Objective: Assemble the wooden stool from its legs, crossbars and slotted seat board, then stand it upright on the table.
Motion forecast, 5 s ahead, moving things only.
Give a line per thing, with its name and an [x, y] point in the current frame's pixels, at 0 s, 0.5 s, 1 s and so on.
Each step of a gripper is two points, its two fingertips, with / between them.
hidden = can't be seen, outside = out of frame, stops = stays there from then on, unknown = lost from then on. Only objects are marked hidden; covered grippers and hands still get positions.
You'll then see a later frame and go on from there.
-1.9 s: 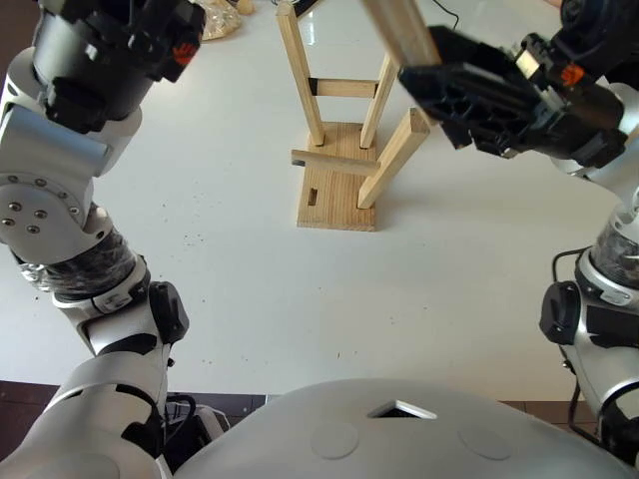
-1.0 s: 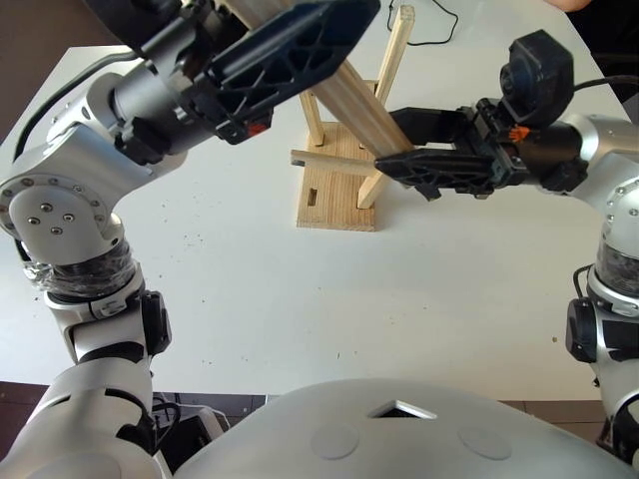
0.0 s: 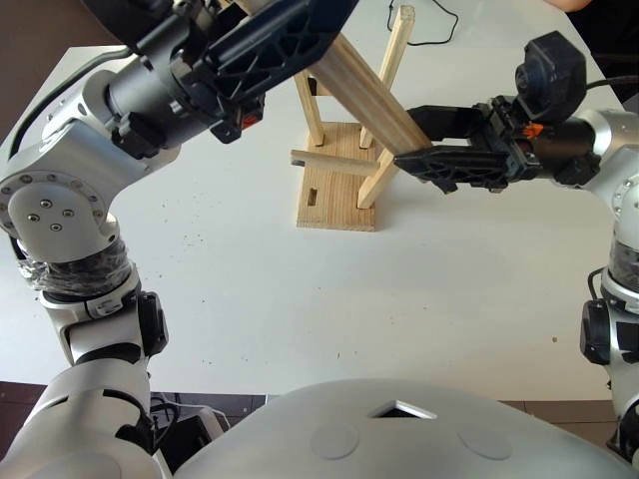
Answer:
wooden stool leg: [333, 63] [256, 40] [178, 18] [222, 64] [266, 109] [301, 150] [300, 169] [306, 180] [313, 182] [321, 182] [333, 180]
wooden stool frame with slotted seat: [348, 141] [348, 141] [348, 141] [357, 139] [365, 136] [371, 135] [366, 143] [361, 152] [360, 151] [360, 149] [365, 147]
left gripper: [367, 0]/[315, 0] outside outside outside outside [324, 146]/[313, 122] [328, 173]/[318, 146] [338, 189]/[328, 161] [343, 188]/[332, 162] [351, 187]/[338, 161] [362, 187]/[351, 160]
right gripper: [393, 161]/[402, 112] outside outside outside outside [461, 146]/[464, 144] [461, 133]/[465, 131] [464, 111]/[468, 109] outside [362, 123]/[366, 117] [367, 110]/[371, 104]

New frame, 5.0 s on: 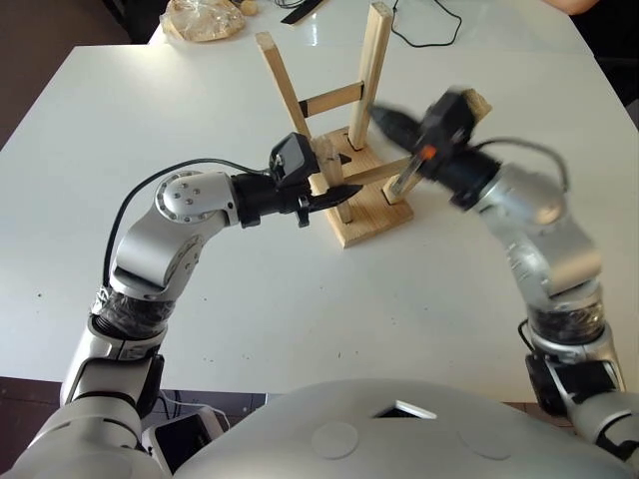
wooden stool leg: [333, 180] [332, 177] [329, 174] [324, 172] [319, 170] [315, 169] [295, 165] stops
wooden stool frame with slotted seat: [365, 147] [365, 145] [363, 143] [360, 143] [357, 143] [354, 143] [345, 143] stops
left gripper: [362, 187]/[351, 160] [361, 183]/[351, 157] [359, 179]/[348, 154] [354, 178]/[344, 153] [349, 177]/[339, 152] [344, 177]/[334, 151] [322, 175]/[307, 142] [308, 168]/[294, 144] [297, 160]/[285, 147] [286, 151]/[276, 151] [258, 132]/[249, 135]
right gripper: [367, 110]/[371, 104] [359, 170]/[362, 165] [360, 164]/[363, 160] [384, 150]/[387, 145] [408, 137]/[411, 131] [431, 124]/[435, 117] [427, 126]/[432, 119] [428, 129]/[434, 123] [429, 131]/[437, 126] [431, 133]/[440, 130] [449, 103]/[457, 100]

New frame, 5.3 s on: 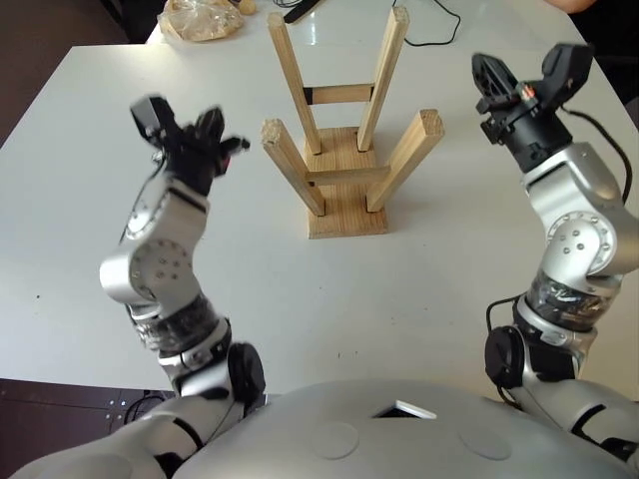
wooden stool leg: [295, 169] [295, 169] [295, 169] [294, 169] [293, 168] [290, 164] [278, 158] [255, 151] [252, 147] [259, 140] [264, 128]
wooden stool frame with slotted seat: [346, 145] [346, 145] [346, 145] [346, 145] [344, 145] [340, 143] [335, 142] [323, 144] [324, 146] [331, 153] [338, 161]
left gripper: [219, 106]/[211, 111] [330, 0]/[319, 0] [330, 9]/[319, 9] [306, 11]/[297, 10] [259, 76]/[252, 76] [253, 192]/[249, 190] [305, 222]/[302, 218] [300, 214]/[297, 211] [295, 206]/[291, 203] [279, 214]/[275, 210] [248, 225]/[245, 221]
right gripper: [474, 56]/[482, 54] [404, 0]/[412, 0] [392, 3]/[399, 0] [396, 9]/[402, 5] [411, 31]/[417, 26] [434, 45]/[439, 40] [414, 110]/[418, 104] [358, 204]/[360, 198] [334, 177]/[336, 172] [357, 160]/[359, 155] [412, 170]/[414, 166]

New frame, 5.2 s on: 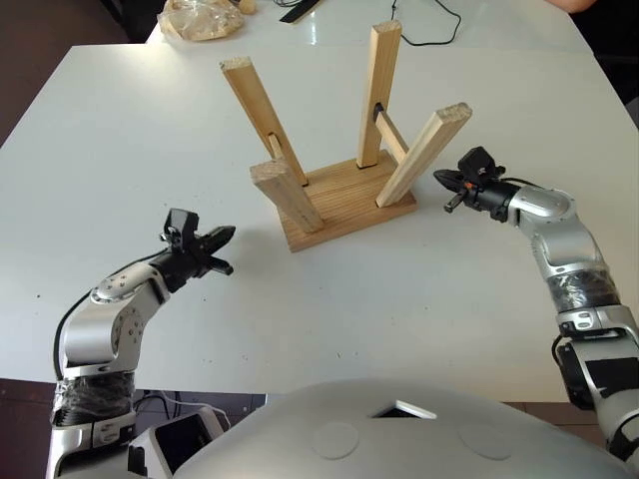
wooden stool leg: [266, 124] [266, 124] [266, 124] [288, 134] [301, 144] [310, 151] [311, 166] [313, 175] [313, 175] [313, 175] [313, 159]
wooden stool frame with slotted seat: [341, 165] [341, 165] [341, 165] [347, 193] [358, 181] [361, 168] [361, 173] [361, 176] [361, 176] [361, 176] [366, 164]
left gripper: [236, 230]/[233, 226] [282, 243]/[279, 239] [288, 244]/[285, 241] [275, 251]/[272, 247] [275, 249]/[272, 244] [271, 240]/[265, 232] [269, 245]/[259, 232] [275, 246]/[262, 229] [291, 242]/[279, 224] [308, 238]/[297, 219] [304, 231]/[297, 212]
right gripper: [433, 175]/[435, 171] [415, 203]/[417, 198] [415, 204]/[417, 199] [419, 259]/[420, 254] [441, 249]/[442, 244] [444, 241]/[446, 232] [434, 250]/[438, 235] [424, 251]/[430, 233] [416, 244]/[423, 225] [408, 237]/[416, 218] [419, 231]/[427, 211]

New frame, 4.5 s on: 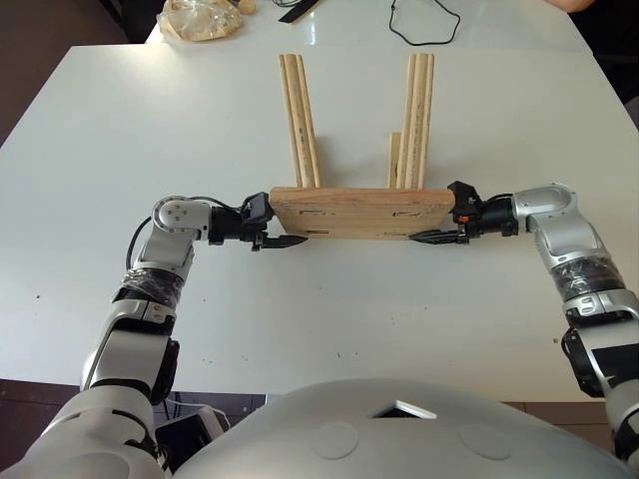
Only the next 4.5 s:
wooden stool leg: [313, 175] [313, 159] [296, 121] [276, 92] [286, 116] [292, 124] [299, 133] [303, 138] stops
wooden stool frame with slotted seat: [361, 176] [366, 164] [361, 123] [346, 64] [344, 57] [350, 69] [356, 81] [359, 88] stops
left gripper: [308, 238]/[297, 219] [304, 231]/[297, 212] [276, 148]/[273, 145] [240, 23]/[240, 46] [248, 16]/[247, 42] [260, 25]/[258, 51] [272, 35]/[268, 59] [255, 25]/[235, 41] [218, 24]/[178, 28] [219, 79]/[180, 84]
right gripper: [408, 237]/[416, 218] [419, 231]/[427, 211] [420, 190]/[428, 182] [424, 80]/[428, 95] [448, 0]/[446, 21] [464, 0]/[458, 22] [479, 1]/[471, 24] [494, 1]/[505, 15] [494, 24]/[534, 26] [473, 86]/[507, 92]

